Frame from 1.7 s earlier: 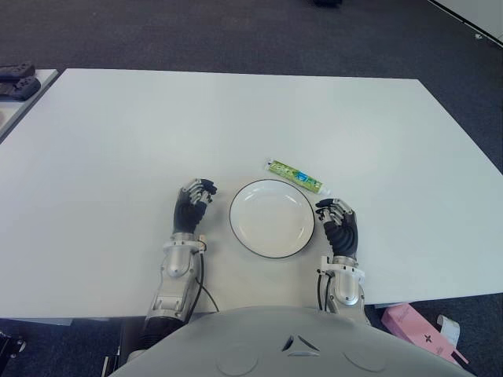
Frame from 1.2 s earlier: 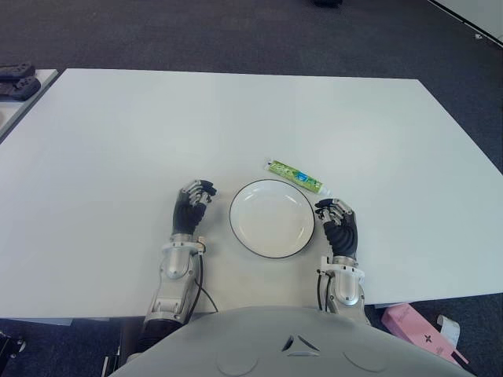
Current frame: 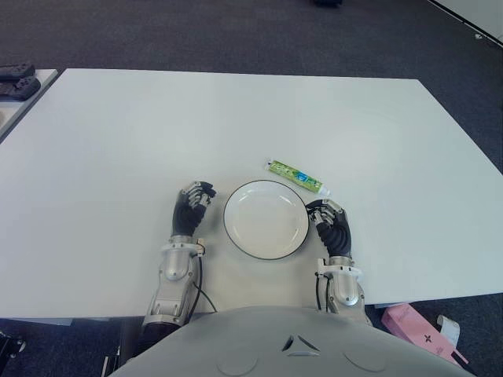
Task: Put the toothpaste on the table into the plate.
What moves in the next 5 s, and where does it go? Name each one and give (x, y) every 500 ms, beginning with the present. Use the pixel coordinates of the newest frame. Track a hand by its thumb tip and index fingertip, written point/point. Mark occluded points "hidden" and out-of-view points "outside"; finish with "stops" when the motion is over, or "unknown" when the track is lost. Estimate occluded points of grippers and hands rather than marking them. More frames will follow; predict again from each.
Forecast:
right robot hand: (315, 211)/(306, 207) (315, 212)/(305, 207) (314, 212)/(305, 207) (314, 211)/(306, 206) (318, 205)/(312, 197) (327, 183)/(328, 166) (320, 169)/(323, 145) (303, 172)/(302, 148) (292, 182)/(288, 161) (289, 183)/(284, 163) (289, 180)/(284, 161)

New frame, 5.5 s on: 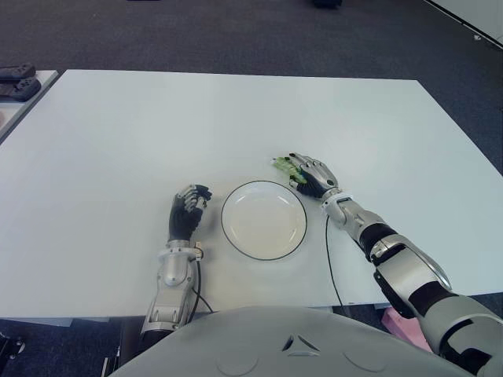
green toothpaste tube: (301, 176) (308, 182) (315, 187) stops
right robot hand: (291, 177)/(284, 158) (295, 174)/(289, 163) (299, 171)/(294, 168) (300, 167)/(295, 164) (302, 162)/(295, 158) (306, 159)/(297, 153) (313, 162)/(305, 151) (317, 175)/(314, 155) (317, 186)/(315, 167) (316, 187)/(316, 171) (311, 190)/(312, 173)

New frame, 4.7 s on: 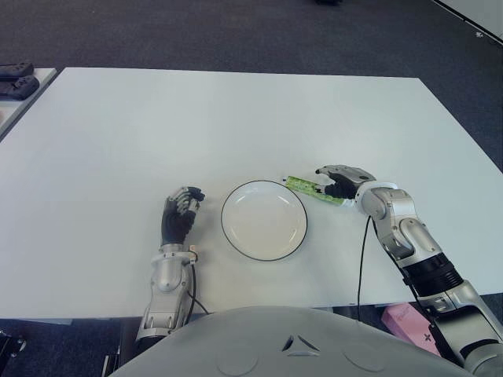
green toothpaste tube: (317, 191) (315, 188) (316, 184) (315, 180) (315, 177) (316, 175) (323, 175) (327, 176) (330, 178) (330, 181) (311, 172)
right robot hand: (315, 186)/(316, 172) (308, 192)/(309, 174) (304, 186)/(307, 169) (301, 180)/(305, 164) (299, 175)/(304, 159) (299, 172)/(303, 156) (306, 170)/(306, 158) (310, 169)/(308, 158) (313, 171)/(310, 160) (313, 174)/(309, 162) (296, 171)/(287, 159)

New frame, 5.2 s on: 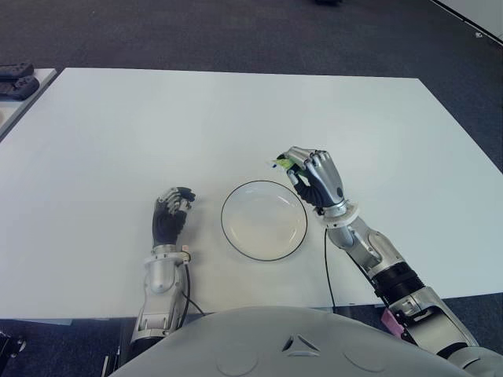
green toothpaste tube: (303, 168) (284, 187) (268, 207) (259, 222) (257, 219) stops
right robot hand: (289, 170)/(278, 158) (275, 195)/(260, 185) (261, 218)/(245, 210) (256, 230)/(239, 221) (253, 242)/(232, 209) (256, 247)/(235, 202) (263, 228)/(250, 183) (280, 192)/(281, 156) (306, 173)/(304, 165) (321, 185)/(311, 181) (324, 192)/(313, 191)

